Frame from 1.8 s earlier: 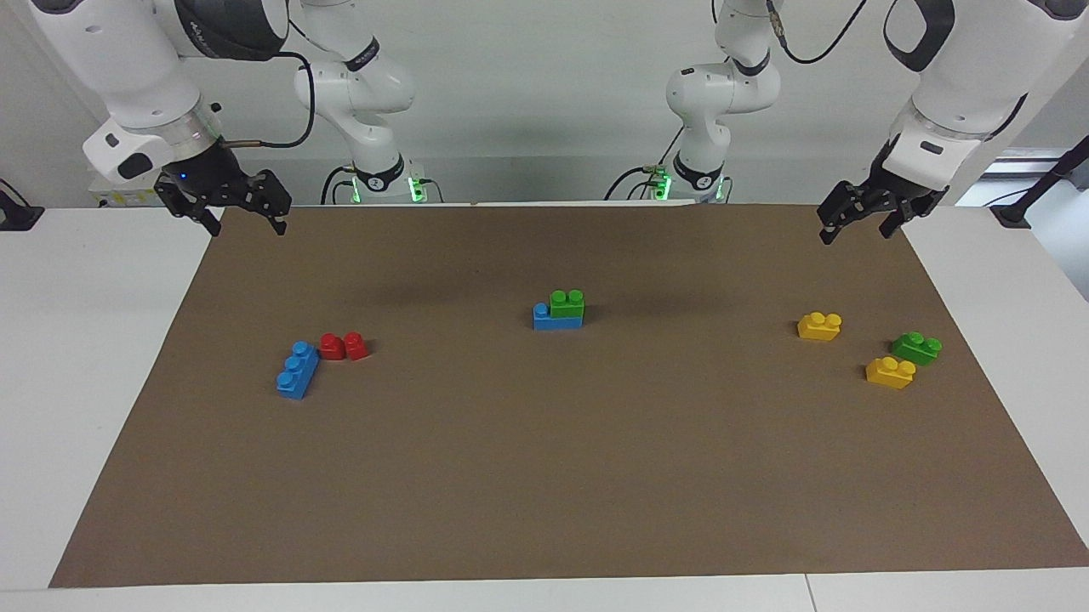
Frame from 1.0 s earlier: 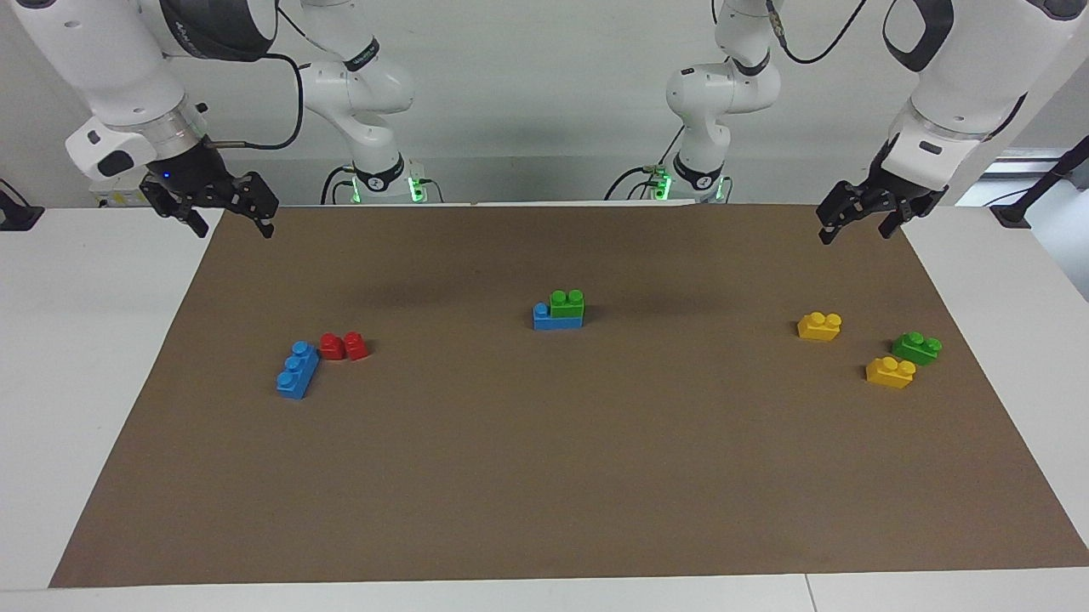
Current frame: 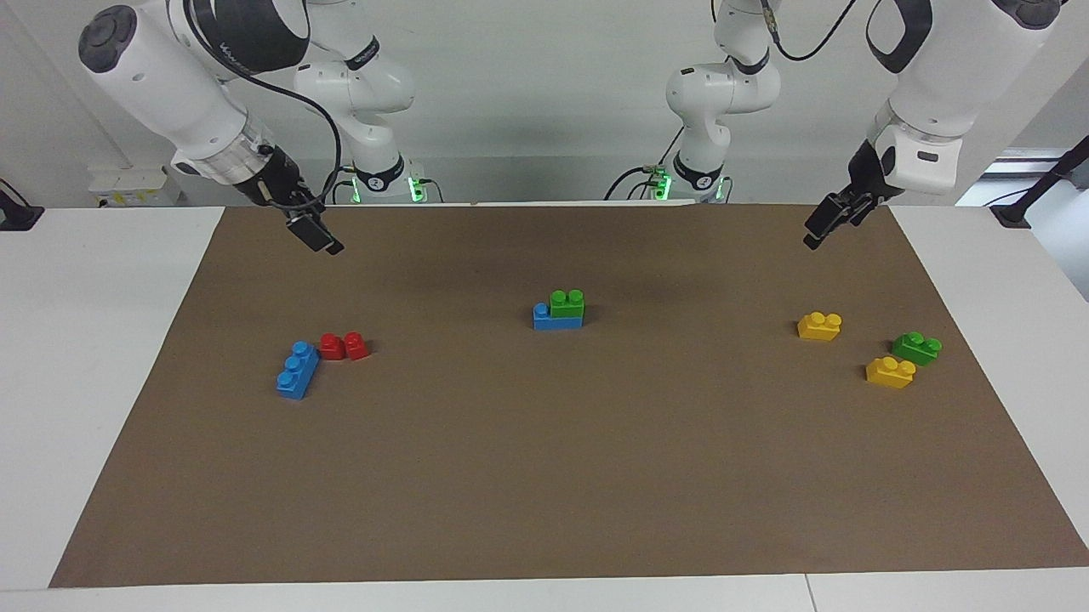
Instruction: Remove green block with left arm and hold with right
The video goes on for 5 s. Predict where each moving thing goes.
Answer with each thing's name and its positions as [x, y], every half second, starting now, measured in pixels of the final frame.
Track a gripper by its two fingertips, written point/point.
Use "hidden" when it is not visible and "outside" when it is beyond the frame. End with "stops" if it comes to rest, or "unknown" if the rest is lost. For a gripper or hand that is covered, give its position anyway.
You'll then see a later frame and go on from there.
robot's left gripper: [814, 244]/[853, 221] [768, 245]/[797, 213] [721, 241]/[735, 201] [678, 246]/[676, 207] [636, 247]/[628, 210] [604, 263]/[593, 227] [588, 283]/[576, 247] [584, 299]/[572, 263] [585, 308]/[571, 273] [583, 319]/[569, 284] [581, 326]/[567, 290]
robot's right gripper: [322, 214]/[339, 250] [409, 227]/[414, 270] [459, 249]/[457, 292] [493, 261]/[495, 299] [505, 265]/[507, 301] [521, 271]/[522, 307] [527, 281]/[528, 317] [535, 291]/[535, 325] [539, 297]/[538, 331] [544, 299]/[543, 329] [546, 311]/[545, 324]

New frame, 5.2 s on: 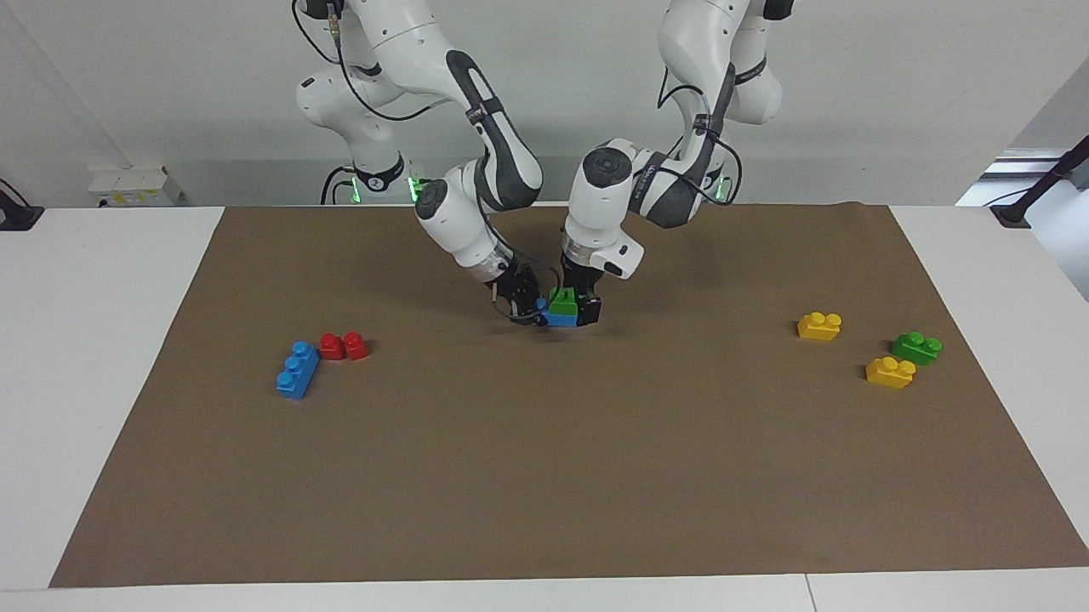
green block: [567, 301] [564, 302] [563, 302] [565, 297] [580, 278] [653, 293] [753, 308] [800, 327] [810, 350] [814, 371] [813, 376]
long blue block: [558, 315] [557, 316] [557, 316] [557, 316] [542, 318] [439, 327] [395, 355] [370, 375] [362, 383] stops
robot's left gripper: [581, 326]/[568, 290] [577, 322]/[568, 296] [574, 316]/[570, 302] [575, 311]/[572, 297] [590, 290]/[586, 276] [668, 309]/[665, 294] [772, 326]/[771, 311] [818, 340]/[818, 326] [824, 367]/[825, 354] [827, 387]/[830, 374] [825, 392]/[830, 379]
robot's right gripper: [546, 312]/[545, 324] [546, 313]/[545, 326] [546, 314]/[545, 327] [547, 314]/[546, 327] [539, 318]/[538, 331] [416, 325]/[416, 340] [375, 357]/[375, 372] [363, 376]/[362, 392] [353, 382]/[351, 398] [354, 389]/[352, 404] [359, 362]/[355, 399]

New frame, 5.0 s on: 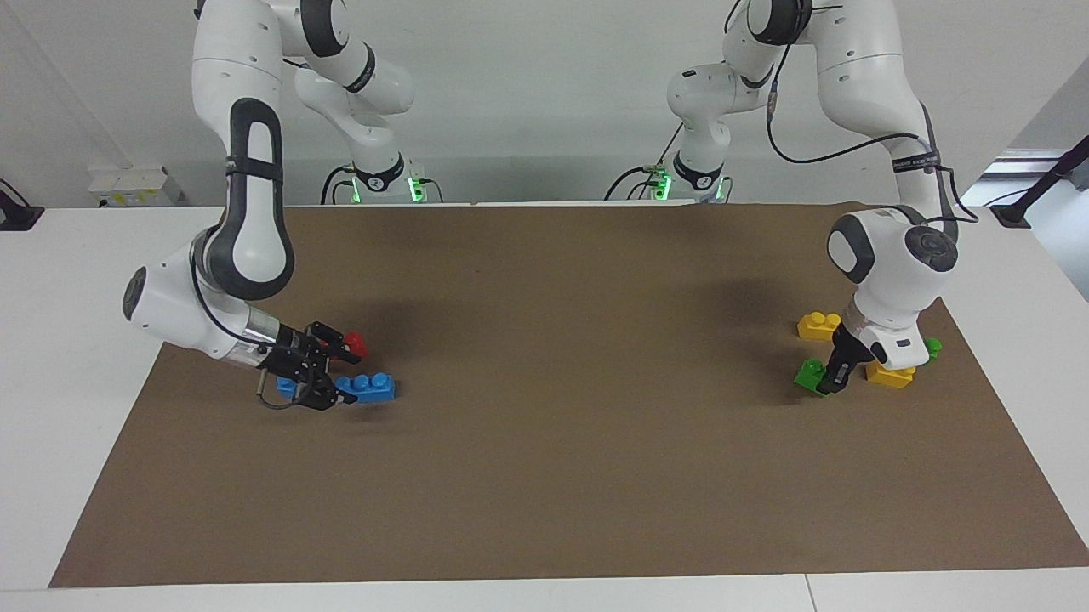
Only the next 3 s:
robot's left gripper: [825, 391]/[830, 379] [824, 395]/[829, 382] [828, 405]/[841, 375] [848, 371]/[875, 343] [853, 273]/[899, 258] [827, 228]/[880, 219] [818, 202]/[871, 196]
robot's right gripper: [359, 364]/[356, 400] [331, 318]/[332, 359] [284, 260]/[323, 279] [264, 240]/[323, 242] [246, 244]/[306, 243] stops

